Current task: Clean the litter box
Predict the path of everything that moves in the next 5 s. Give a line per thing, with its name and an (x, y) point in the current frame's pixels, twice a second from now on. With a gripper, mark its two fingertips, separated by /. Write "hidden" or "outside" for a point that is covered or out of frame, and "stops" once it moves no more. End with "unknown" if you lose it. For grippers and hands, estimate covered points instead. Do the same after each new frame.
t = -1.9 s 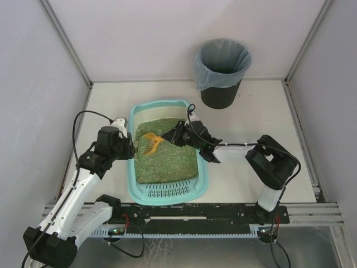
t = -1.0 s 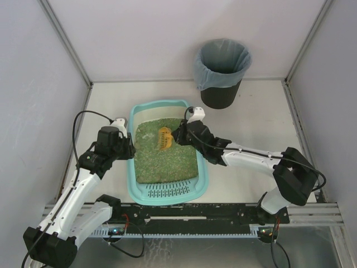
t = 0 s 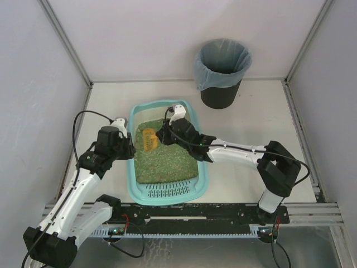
orange slotted litter scoop: (151, 139) (149, 141) (148, 143) (148, 144) (148, 144) (152, 141) (161, 140) (173, 139) (174, 140) (169, 143) (164, 148)
robot's left gripper: (130, 149)/(136, 149) (130, 149)/(136, 149) (129, 149)/(135, 149) (129, 149)/(135, 149) (129, 149)/(135, 149) (129, 149)/(135, 149) (128, 148)/(136, 148) (125, 146)/(135, 146) (119, 143)/(131, 142) (109, 139)/(129, 137) (83, 129)/(101, 121)
robot's right gripper: (158, 133)/(160, 132) (159, 136)/(160, 136) (154, 134)/(155, 135) (156, 138)/(157, 138) (159, 136)/(160, 137) (163, 134)/(164, 135) (170, 132)/(171, 133) (192, 133)/(192, 134) (192, 136)/(192, 137) (180, 131)/(181, 132) (171, 140)/(173, 140)

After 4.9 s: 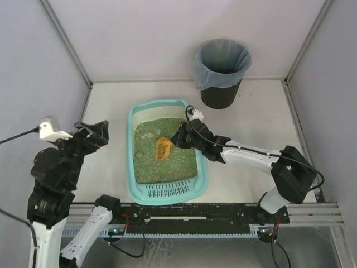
orange slotted litter scoop: (165, 147) (157, 149) (152, 149) (149, 149) (148, 148) (147, 146) (148, 144) (150, 143) (154, 141) (156, 139) (165, 137)
grey-green litter clump: (139, 155) (139, 155) (138, 154) (137, 153) (136, 152) (136, 149) (137, 147) (139, 146) (142, 143) (144, 140) (152, 137)
robot's left gripper: (87, 130)/(106, 122) (48, 124)/(57, 122) (24, 133)/(32, 147) (21, 136)/(32, 150) (25, 133)/(39, 146) (25, 132)/(39, 145) (22, 130)/(37, 134) (23, 129)/(39, 132) (26, 128)/(42, 130) (29, 126)/(45, 128) (38, 115)/(57, 112)
robot's right gripper: (172, 139)/(174, 140) (164, 141)/(166, 141) (161, 142)/(162, 142) (160, 142)/(161, 142) (156, 140)/(157, 141) (156, 138)/(157, 139) (159, 137)/(160, 138) (163, 137)/(164, 138) (167, 134)/(168, 134) (168, 133)/(169, 134) (177, 131)/(178, 132)

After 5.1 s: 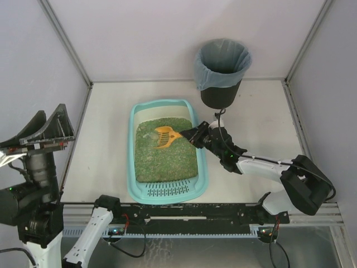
orange slotted litter scoop: (168, 137) (173, 143) (175, 142) (172, 141) (173, 138) (175, 132) (179, 113) (225, 67) (235, 56) (223, 58) (188, 96)
grey-green litter clump: (154, 136) (159, 143) (161, 143) (160, 142) (162, 139) (166, 132) (174, 113) (220, 64) (224, 62) hidden hidden
robot's left gripper: (42, 110)/(61, 105) (84, 123)/(103, 112) (96, 148)/(117, 140) (98, 151)/(119, 142) (102, 149)/(122, 141) (110, 147)/(129, 141) (113, 147)/(131, 143) (114, 147)/(132, 144) (118, 147)/(135, 145) (119, 147)/(136, 145) (121, 147)/(136, 145)
robot's right gripper: (181, 132)/(182, 133) (189, 138)/(190, 139) (192, 139)/(193, 140) (191, 137)/(191, 138) (190, 134)/(190, 135) (192, 132)/(192, 133) (197, 114)/(198, 115) (243, 69)/(244, 71) (245, 49)/(247, 50) (229, 48)/(232, 48) (184, 91)/(186, 91)

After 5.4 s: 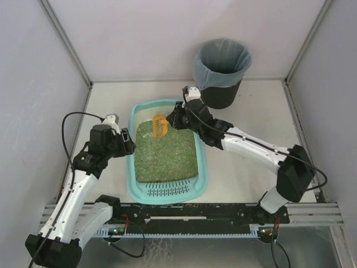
orange slotted litter scoop: (161, 125) (158, 125) (151, 128) (147, 132) (149, 137) (153, 134) (152, 133) (150, 134) (149, 135) (149, 137) (154, 138)
small grey-green litter clump: hidden (159, 131) (159, 131) (157, 132) (150, 132) (147, 133) (147, 134) stops
robot's right gripper: (169, 117)/(171, 117) (166, 119)/(168, 119) (156, 118)/(158, 118) (153, 123)/(154, 124) (157, 130)/(158, 130) (164, 126)/(165, 127) (170, 124)/(172, 124) (160, 126)/(162, 126) (155, 127)/(156, 127) (159, 130)/(161, 131) (164, 130)/(166, 130)

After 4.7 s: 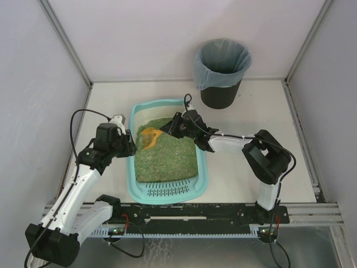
orange slotted litter scoop: (151, 137) (157, 138) (169, 129) (163, 133) (150, 135) (148, 138) (148, 142) (151, 142) (156, 139) (164, 138) (170, 136)
small grey-green litter clump: (143, 134) (145, 135) (146, 135) (146, 135) (144, 136) (142, 137) (140, 139) (141, 139) (145, 136) (154, 134) (163, 132)
robot's right gripper: (161, 129)/(162, 130) (168, 130)/(170, 131) (182, 124)/(183, 125) (171, 125)/(172, 125) (158, 127)/(159, 127) (156, 130)/(158, 130) (157, 134)/(158, 135) (162, 134)/(163, 135) (168, 132)/(169, 133) (194, 130)/(194, 131) (190, 131)/(191, 132)

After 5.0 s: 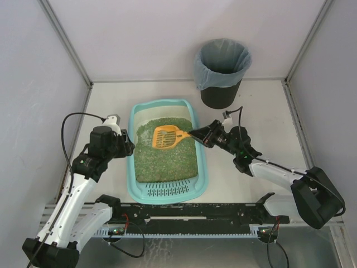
orange slotted litter scoop: (170, 136) (170, 137) (180, 117) (222, 67) (235, 58) (219, 52) (192, 104) (165, 156) (156, 174) (156, 164) (156, 148)
small grey-green litter clump: (163, 132) (162, 134) (173, 115) (215, 64) hidden hidden hidden hidden hidden hidden hidden
robot's left gripper: (126, 146)/(134, 145) (126, 146)/(135, 145) (125, 146)/(136, 145) (125, 146)/(136, 145) (125, 146)/(136, 145) (126, 146)/(136, 146) (122, 145)/(132, 144) (121, 145)/(131, 144) (122, 145)/(131, 144) (122, 145)/(131, 144) (119, 145)/(128, 144)
robot's right gripper: (190, 131)/(190, 132) (189, 132)/(189, 132) (197, 118)/(198, 119) (240, 70)/(241, 71) (240, 55)/(243, 56) (226, 57)/(229, 57) (181, 124)/(182, 122) (162, 153)/(162, 151) (154, 167)/(154, 165) (153, 166)/(154, 164) (157, 133)/(158, 131)

